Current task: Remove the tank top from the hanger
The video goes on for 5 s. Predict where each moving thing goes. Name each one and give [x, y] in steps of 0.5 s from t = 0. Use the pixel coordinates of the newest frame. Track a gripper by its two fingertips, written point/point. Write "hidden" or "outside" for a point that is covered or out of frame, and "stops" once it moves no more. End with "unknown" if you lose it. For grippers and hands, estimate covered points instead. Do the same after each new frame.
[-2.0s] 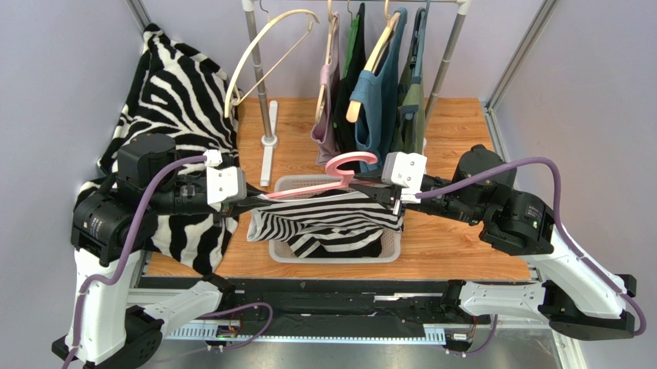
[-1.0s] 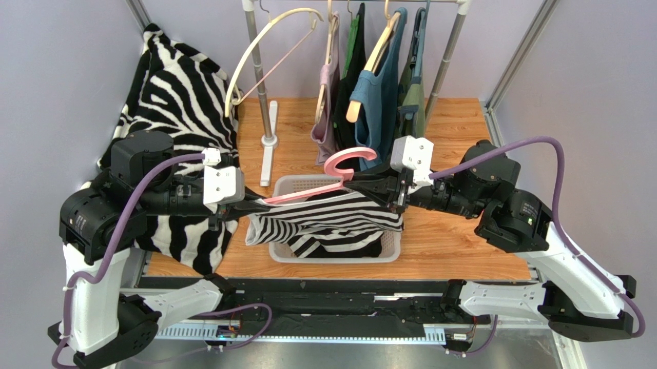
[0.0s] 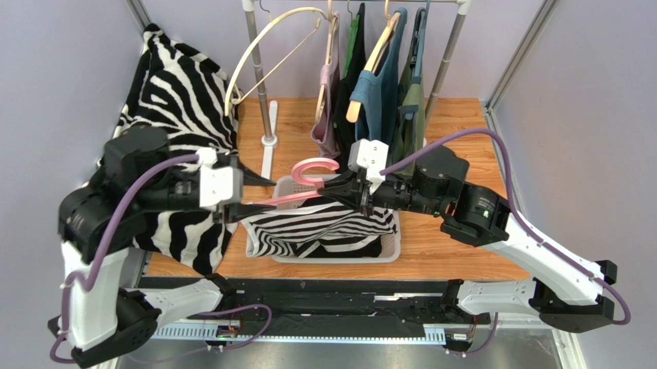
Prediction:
pink plastic hanger: [318, 195] [333, 189] [336, 188] [337, 188] [337, 188] [337, 187] [340, 182] [332, 186] [326, 189] [332, 189] [340, 185]
robot's left gripper: [276, 184]/[277, 208] [260, 200]/[261, 206] [268, 192]/[269, 199] [272, 185]/[274, 205] [273, 191]/[274, 201] [274, 198]/[274, 198] [280, 197]/[280, 197] [280, 197]/[281, 203] [285, 196]/[285, 196] [261, 192]/[263, 206] [261, 191]/[262, 194]
robot's right gripper: [319, 191]/[320, 190] [337, 184]/[337, 183] [337, 185]/[338, 183] [338, 187]/[338, 186] [337, 186]/[338, 184] [337, 186]/[337, 185] [338, 180]/[338, 179] [336, 181]/[336, 180] [326, 187]/[326, 186] [333, 185]/[334, 184] [342, 182]/[342, 180]

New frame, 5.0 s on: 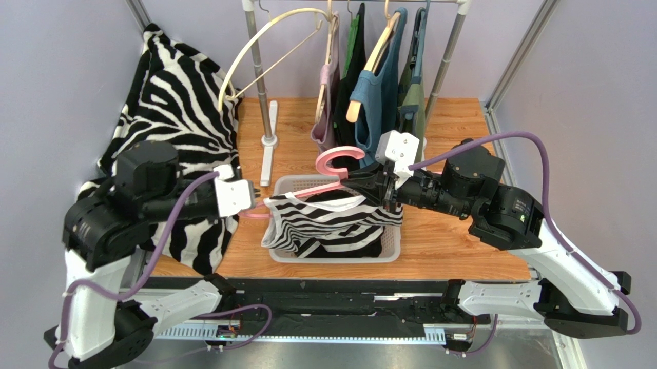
pink plastic hanger: [340, 184] [340, 186] [345, 187] [342, 187] [330, 187] [316, 188] [307, 188] [303, 185] stops
robot's left gripper: [261, 191]/[262, 194] [254, 174]/[258, 195] [259, 189]/[262, 216] [271, 197]/[271, 205] [286, 196]/[286, 204] [293, 194]/[292, 202] [284, 198]/[284, 198] [278, 190]/[278, 190] stops
robot's right gripper: [342, 182]/[342, 180] [343, 183]/[343, 181] [348, 183]/[349, 182] [346, 183]/[347, 182] [334, 185]/[334, 184] [317, 187]/[318, 185] [345, 176]/[355, 160] [378, 182]/[389, 170] [368, 191]/[382, 182] [367, 178]/[368, 177] [393, 170]/[393, 170]

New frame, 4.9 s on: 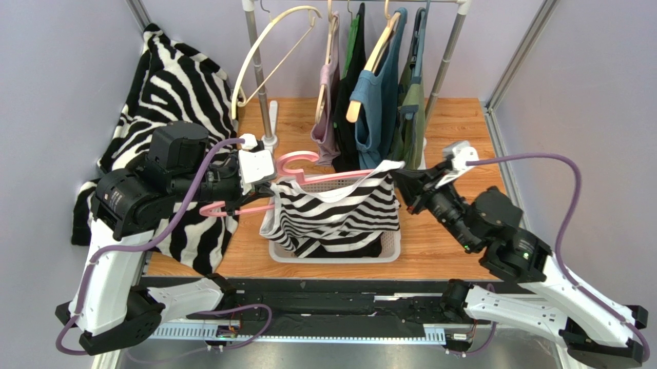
black-and-white striped tank top: [333, 212] [342, 208] [326, 217] [325, 217] [327, 223] [327, 224] [328, 213] stops
pink plastic hanger: [299, 184] [288, 181] [297, 172] [305, 174] [310, 186] [314, 191] [325, 169] [328, 162] [323, 165] [320, 163] [335, 172]
robot's left gripper: [275, 192]/[275, 192] [263, 189]/[263, 189] [271, 179]/[271, 179] [280, 181]/[280, 181] [284, 190]/[284, 190] [281, 193]/[281, 193] [254, 159]/[267, 195] [293, 160]/[303, 185] [303, 164]/[310, 190] [307, 165]/[311, 172] [297, 158]/[297, 158]
robot's right gripper: [389, 172]/[389, 172] [414, 159]/[414, 159] [371, 195]/[379, 186] [393, 177]/[401, 159] [337, 198]/[340, 183] [343, 194]/[343, 192] [356, 172]/[357, 170] [352, 172]/[353, 170] [347, 176]/[348, 174] [344, 174]/[345, 173] [351, 175]/[351, 174]

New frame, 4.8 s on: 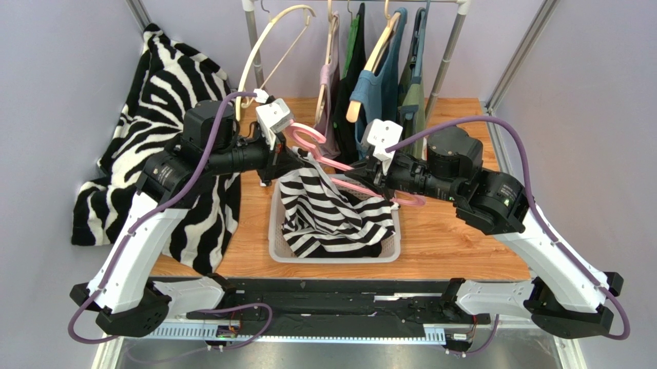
black-and-white striped tank top: [328, 211] [321, 210] [317, 210] [330, 216] [338, 227] stops
pink plastic hanger: [320, 164] [360, 185] [400, 200] [428, 183] [412, 183] [352, 215] [347, 217] [328, 204] [262, 153] [242, 109] [264, 88]
robot's left gripper: [303, 162]/[303, 162] [276, 146]/[276, 146] [278, 143]/[278, 143] [314, 155]/[321, 186] [281, 154]/[296, 192] [281, 196]/[279, 240] [283, 219]/[282, 234] [273, 219]/[273, 220] [211, 222]/[212, 223] [220, 158]/[220, 158] [237, 137]/[238, 138]
robot's right gripper: [345, 174]/[346, 173] [371, 186]/[372, 184] [439, 223]/[439, 222] [461, 202]/[462, 200] [431, 199]/[432, 197] [373, 223]/[373, 221] [372, 228]/[372, 226] [367, 211]/[369, 202] [408, 150]/[435, 129] [411, 140]/[438, 126] [414, 140]/[441, 127]

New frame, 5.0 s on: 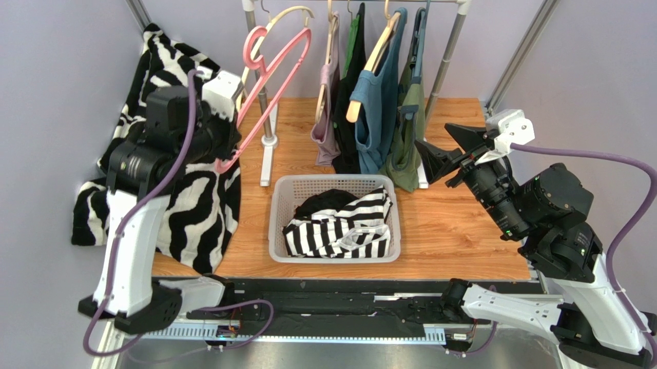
pink plastic hanger: [265, 86] [279, 63] [288, 46] [289, 39] [288, 45] stops
mauve tank top: [326, 98] [326, 98] [326, 98] [326, 98] [325, 97] [325, 97] [325, 97] [325, 97] [326, 96] [326, 90] [314, 93]
beige hanger with wide hook: [326, 59] [326, 59] [326, 59] [326, 58] [325, 58] [323, 58] [324, 59] [325, 59] [327, 57] [329, 52] [307, 54]
robot's left gripper: [238, 134]/[239, 134] [259, 96]/[259, 96] [266, 85]/[267, 85] [270, 78]/[270, 78] [257, 88]/[283, 96] [242, 86]/[274, 104] [301, 74]/[330, 94] [308, 66]/[333, 82] [320, 77]/[332, 84] [318, 77]/[321, 78] [296, 71]/[299, 72]
robot's right gripper: [414, 140]/[441, 127] [408, 142]/[433, 130] [394, 154]/[416, 142] [397, 159]/[417, 148] [385, 155]/[407, 144] [376, 143]/[399, 134] [403, 160]/[425, 154] [402, 165]/[421, 161] [409, 167]/[424, 163] [414, 167]/[417, 167] [414, 170]/[416, 169]

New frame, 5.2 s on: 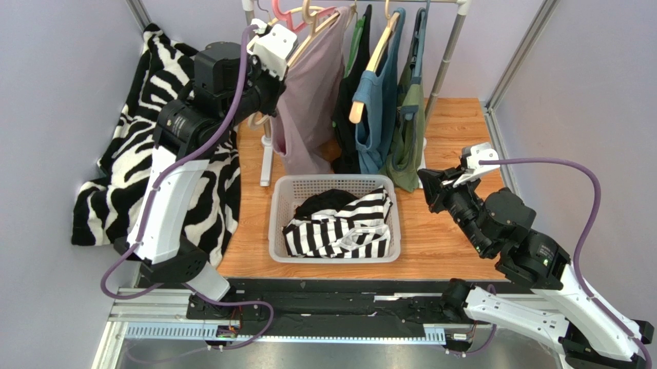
mauve tank top: [308, 96] [280, 98] [294, 108] [323, 160] [340, 148] [337, 144] [332, 193] stops
beige hanger with wide hook: [297, 55] [260, 43] [266, 49] [319, 81] [344, 74] [331, 95] [345, 139] [343, 142] stops
thin cream hanger: [271, 62] [270, 59] [270, 60] [273, 61] [273, 61] [282, 59] [281, 60] [291, 57] [291, 57] [282, 60] [281, 59]
robot's left gripper: [280, 85]/[283, 87] [223, 99]/[227, 101] [212, 113]/[215, 117] [246, 132]/[248, 137] [266, 108]/[267, 112] [259, 131]/[261, 136] [282, 161]/[283, 164] [278, 165]/[279, 169] stops
robot's right gripper: [417, 172]/[419, 172] [423, 169]/[424, 169] [430, 170]/[431, 170] [441, 172]/[443, 171] [441, 170]/[442, 170] [438, 170]/[439, 169] [403, 166]/[416, 160] [384, 156]/[393, 152] [386, 152]/[386, 152] [393, 163]/[408, 155] [391, 159]/[391, 159]

